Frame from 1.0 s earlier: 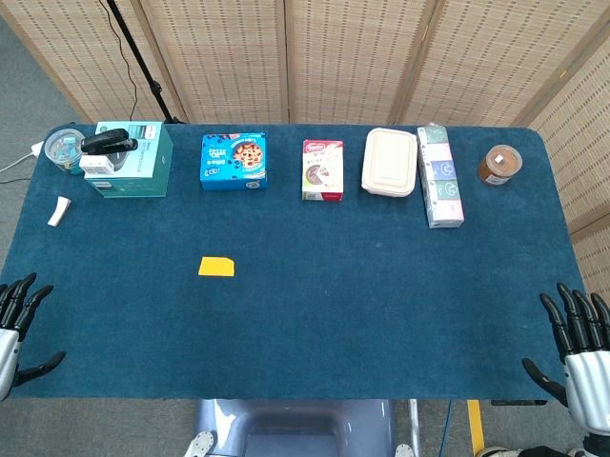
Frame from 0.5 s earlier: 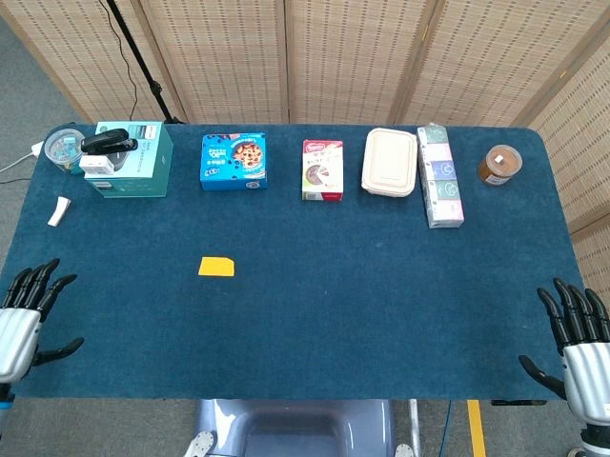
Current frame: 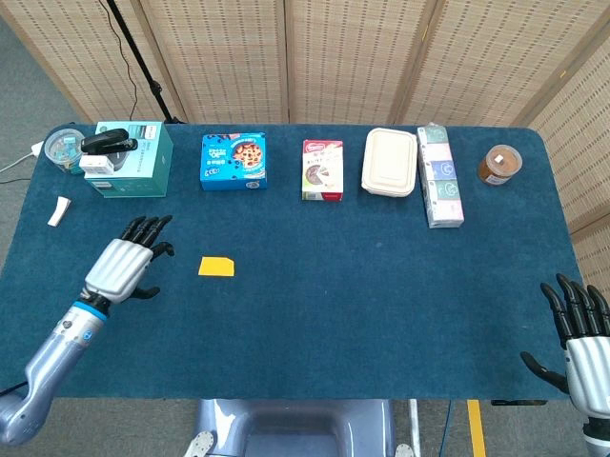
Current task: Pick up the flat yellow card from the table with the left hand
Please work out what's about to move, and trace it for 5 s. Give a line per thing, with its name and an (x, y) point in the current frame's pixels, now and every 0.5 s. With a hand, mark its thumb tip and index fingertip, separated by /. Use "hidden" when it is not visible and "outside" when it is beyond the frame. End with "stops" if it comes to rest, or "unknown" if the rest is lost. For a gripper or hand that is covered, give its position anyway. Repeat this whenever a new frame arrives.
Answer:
left robot hand: (159, 289)/(173, 254) (203, 268)/(216, 248) (216, 267)/(230, 249) (224, 270)/(237, 255) (225, 271)/(237, 257) (222, 270)/(233, 260) (221, 270)/(229, 262) (222, 268)/(228, 263) (223, 267)/(228, 262) (223, 266)/(228, 261) (216, 267)/(221, 262)

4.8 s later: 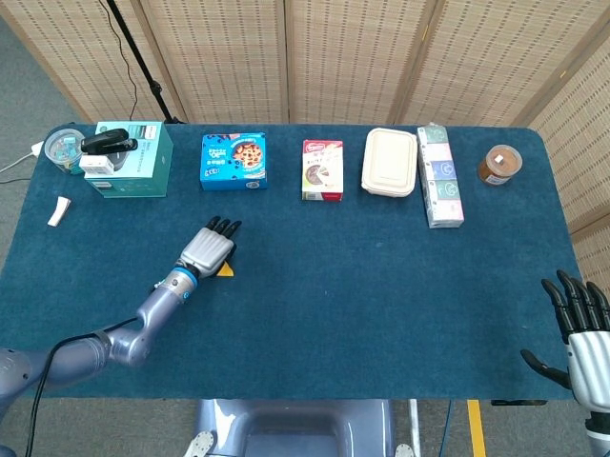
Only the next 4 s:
flat yellow card: (216, 267) (208, 267) (198, 267) (184, 267) (214, 272) (246, 281) (239, 273) (220, 257) (204, 255)
left robot hand: (222, 267)/(227, 262) (206, 267)/(212, 262) (189, 267)/(195, 261) (174, 264)/(179, 260) (212, 267)/(217, 264) (239, 277)/(243, 276) (218, 291)/(233, 272) (185, 303)/(215, 257) (171, 309)/(202, 253)

